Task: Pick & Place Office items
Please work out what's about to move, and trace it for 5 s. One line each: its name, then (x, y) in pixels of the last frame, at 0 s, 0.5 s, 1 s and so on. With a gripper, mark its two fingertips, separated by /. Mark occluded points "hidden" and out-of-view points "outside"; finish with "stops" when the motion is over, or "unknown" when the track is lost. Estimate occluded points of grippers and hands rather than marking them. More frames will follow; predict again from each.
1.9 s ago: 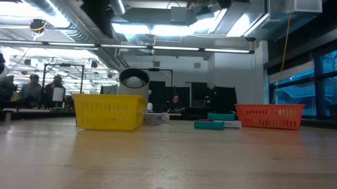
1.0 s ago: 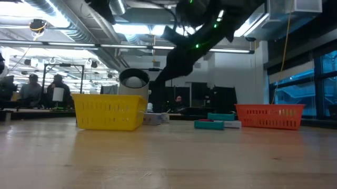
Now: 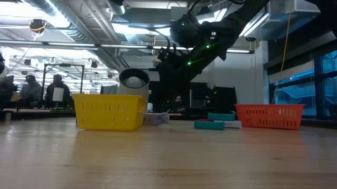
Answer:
yellow plastic basket: (110, 112) (110, 111) (121, 106) (108, 112) stops
small grey printed box: (151, 119) (151, 119) (151, 119) (150, 119) (150, 119) (150, 119) (150, 119) (150, 119) (151, 118) (153, 117) (162, 115)
robot's left gripper: (122, 6)/(123, 3) (123, 4)/(124, 1) (121, 4)/(120, 0) (119, 5)/(118, 2) (119, 4)/(118, 0) (119, 4)/(118, 0) (119, 4)/outside (119, 4)/outside (120, 3)/outside stops
robot's right gripper: (151, 100)/(157, 100) (145, 97)/(154, 103) (149, 103)/(154, 101) (149, 97)/(153, 97) (150, 111)/(154, 108) (149, 117)/(153, 113) (148, 115)/(154, 113) (143, 109)/(150, 108) (146, 124)/(155, 123) (146, 124)/(156, 125) (142, 119)/(154, 122)

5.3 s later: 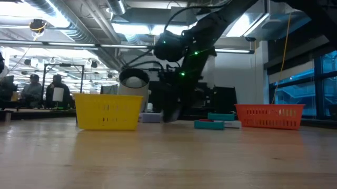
small grey printed box: (174, 113) (196, 96) (242, 74) (267, 75) (279, 95) (279, 105) stops
robot's left gripper: (120, 0)/outside outside outside outside outside outside (127, 12)/(124, 10) (84, 59)/(78, 56) (108, 60)/(108, 51) (122, 53)/(118, 58) (143, 73)/(145, 78)
robot's right gripper: (165, 121)/(177, 119) (189, 102)/(200, 99) (235, 83)/(247, 80) (257, 81)/(275, 83) (269, 101)/(292, 101) (260, 96)/(284, 96) (219, 69)/(236, 77) (211, 48)/(223, 65) (218, 41)/(228, 61) stops

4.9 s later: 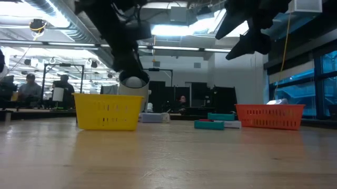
robot's left gripper: (141, 71)/(143, 77) (124, 87)/(124, 91) (117, 90)/(113, 95) (120, 62)/(117, 64) (106, 46)/(107, 46) (100, 36)/(100, 36) (99, 35)/(100, 34) stops
robot's right gripper: (217, 39)/(227, 59) (213, 41)/(225, 59) (211, 40)/(223, 57) (199, 30)/(209, 46) (167, 56)/(179, 76) (162, 65)/(172, 83) (149, 71)/(160, 88) (139, 86)/(151, 101) (143, 92)/(157, 105) (145, 98)/(159, 111) (141, 96)/(156, 109)

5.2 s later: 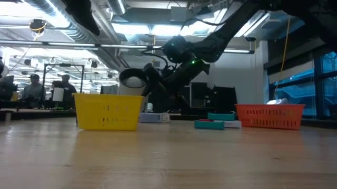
yellow plastic basket: (108, 112) (108, 112) (116, 112) (131, 112) (131, 112) (130, 112) (126, 112) (120, 112) stops
small lavender-grey box: (150, 118) (138, 118) (155, 120) (176, 120) stops
robot's left gripper: (98, 35)/(98, 33) (94, 37)/(93, 35) (93, 37)/(93, 34) (92, 34)/(91, 32) (84, 37)/(83, 35) (84, 37)/(83, 35) (84, 37)/(83, 35) (77, 39)/(76, 37) (46, 52)/(43, 47) (43, 79)/(37, 75) (71, 96)/(65, 94)
robot's right gripper: (139, 101)/(154, 114) (131, 103)/(147, 118) (149, 105)/(171, 115) (155, 75)/(175, 87) (142, 80)/(161, 95) (131, 84)/(148, 100) (126, 85)/(143, 103) (117, 66)/(134, 87) (130, 53)/(147, 68) (139, 37)/(156, 52) (159, 21)/(176, 35)

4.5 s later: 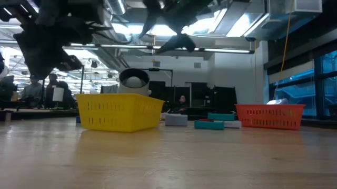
yellow plastic basket: (120, 112) (120, 112) (125, 112) (133, 112) stops
robot's left gripper: (43, 79)/(37, 75) (71, 96)/(65, 94) (91, 101)/(85, 99) (59, 89)/(52, 87) (111, 18)/(108, 15) outside outside outside outside outside outside
robot's right gripper: (139, 37)/(156, 52) (159, 21)/(176, 35) (168, 15)/(185, 29) (189, 31)/(207, 39) (177, 40)/(190, 61) outside/(167, 5) (189, 15)/(193, 18) (180, 64)/(185, 68) (165, 41)/(171, 59) (134, 18)/(142, 40) (130, 13)/(140, 37)

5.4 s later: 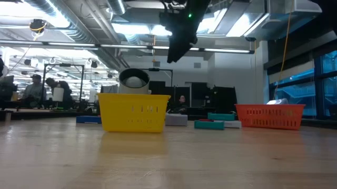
robot's right gripper: (168, 62)/(174, 61) (182, 86)/(187, 89) (186, 93)/(187, 91) (174, 81)/(181, 84) (170, 80)/(181, 85) (180, 81)/(180, 85) (181, 101)/(179, 103) (176, 108)/(174, 108) (175, 111)/(173, 111) (174, 119)/(173, 118) (175, 123)/(174, 121)

